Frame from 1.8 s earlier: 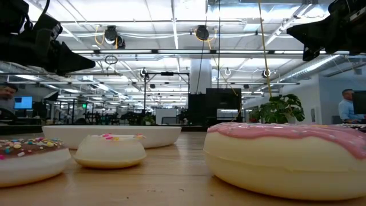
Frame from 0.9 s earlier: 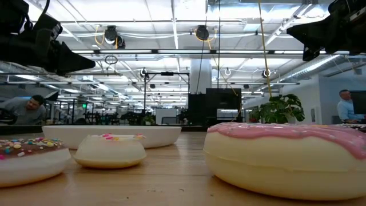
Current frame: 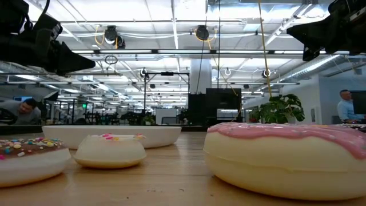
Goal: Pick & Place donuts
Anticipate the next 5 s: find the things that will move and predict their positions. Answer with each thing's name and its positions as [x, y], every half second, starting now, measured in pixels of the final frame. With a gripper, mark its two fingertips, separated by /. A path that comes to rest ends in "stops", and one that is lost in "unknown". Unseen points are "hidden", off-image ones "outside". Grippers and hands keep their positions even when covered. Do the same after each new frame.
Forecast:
robot's left gripper: [97, 65]/[97, 64] [97, 64]/[97, 64] [98, 57]/[98, 57] [104, 24]/[104, 23] [94, 53]/[94, 53] [40, 55]/[39, 55] [6, 111]/outside [4, 119]/outside outside outside outside
robot's right gripper: [290, 32]/[290, 32] [290, 32]/[290, 32] [290, 29]/[290, 29] [292, 19]/[292, 19] [290, 28]/[290, 28] [290, 25]/[290, 25] [289, 29]/[289, 29] [290, 24]/[290, 24] stops

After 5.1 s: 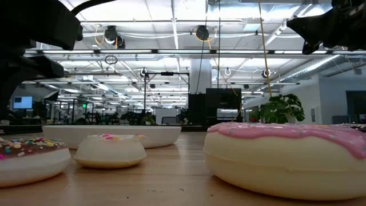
blue frosted donut: hidden hidden [108, 109] [109, 126] [105, 131] stops
robot's left gripper: outside [46, 85]/[45, 85] [119, 115]/[118, 115] [111, 128]/[109, 128] [121, 102]/[113, 101] [60, 31]/[46, 17] outside outside outside outside outside

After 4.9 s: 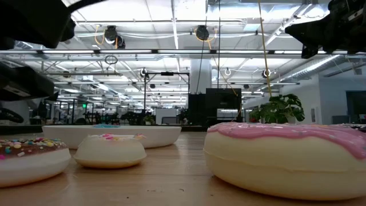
red frosted donut: hidden [45, 68] [67, 119] [69, 130] stops
robot's left gripper: outside [61, 78]/[60, 78] [74, 125]/[73, 125] [79, 135]/[68, 136] [106, 109]/[85, 108] [138, 51]/[130, 43] [119, 47]/[118, 47] [119, 52]/[118, 52] [145, 28]/[144, 27] [139, 36]/[137, 35] [156, 60]/[153, 58]

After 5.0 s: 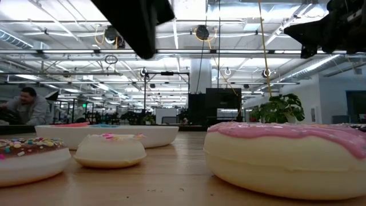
white sprinkled donut: [110, 152] [110, 152] [110, 152] [106, 153] [112, 154] [109, 73] [150, 15] [146, 74] [143, 121] [142, 127] [141, 132]
robot's left gripper: [156, 60]/[153, 58] [152, 93]/[132, 86] [147, 123]/[121, 122] [133, 148]/[105, 150] [129, 164]/[110, 165] [114, 81]/[113, 81] [155, 25]/[154, 25] [148, 99]/[147, 99] [147, 126]/[146, 127] [151, 128]/[145, 129] [156, 109]/[144, 108]

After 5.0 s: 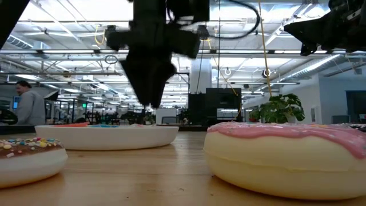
robot's left gripper: [156, 109]/[144, 108] [155, 20]/[147, 16] outside [87, 25]/[87, 25] [90, 18]/[90, 18] [94, 10]/[93, 9] [83, 12]/[78, 8] [89, 56]/[58, 39] [78, 103]/[23, 86] [69, 150]/[11, 152] [59, 157]/[3, 161]
robot's right gripper: [286, 30]/[286, 30] [286, 30]/[286, 30] [286, 30]/[286, 30] [286, 30]/[286, 30] [287, 25]/[287, 25] [288, 22]/[288, 22] [287, 29]/[287, 29] [287, 28]/[287, 28] [285, 36]/[285, 36] stops

